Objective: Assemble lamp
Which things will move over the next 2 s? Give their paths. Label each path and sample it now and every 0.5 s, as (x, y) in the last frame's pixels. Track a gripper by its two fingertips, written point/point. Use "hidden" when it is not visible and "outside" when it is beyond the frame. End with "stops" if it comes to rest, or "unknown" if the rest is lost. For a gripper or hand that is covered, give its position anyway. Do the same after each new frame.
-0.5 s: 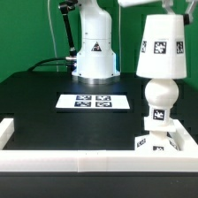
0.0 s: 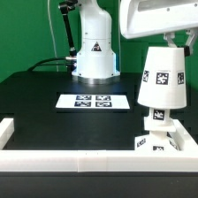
white lampshade: (163, 79) (160, 97) (154, 99) (145, 102) (144, 105)
white lamp base: (158, 141) (156, 142) (150, 142) (142, 143) (142, 143)
gripper: (180, 55)/(182, 55) (177, 76)/(179, 75) (172, 77)/(182, 76) (159, 72)/(195, 68) (159, 61)/outside

